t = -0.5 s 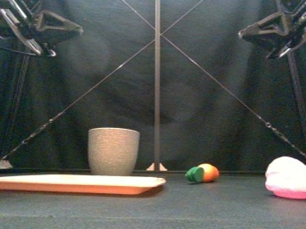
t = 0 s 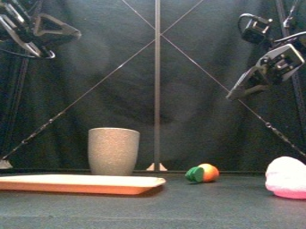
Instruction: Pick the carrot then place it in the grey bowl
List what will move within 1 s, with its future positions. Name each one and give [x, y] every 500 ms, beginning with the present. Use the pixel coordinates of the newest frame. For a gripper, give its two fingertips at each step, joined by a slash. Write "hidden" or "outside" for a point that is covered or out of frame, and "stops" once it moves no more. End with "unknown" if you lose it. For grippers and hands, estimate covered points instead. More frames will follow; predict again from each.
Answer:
right gripper: [227, 98]/[229, 98] [213, 138]/[209, 135] [217, 161]/[207, 155]

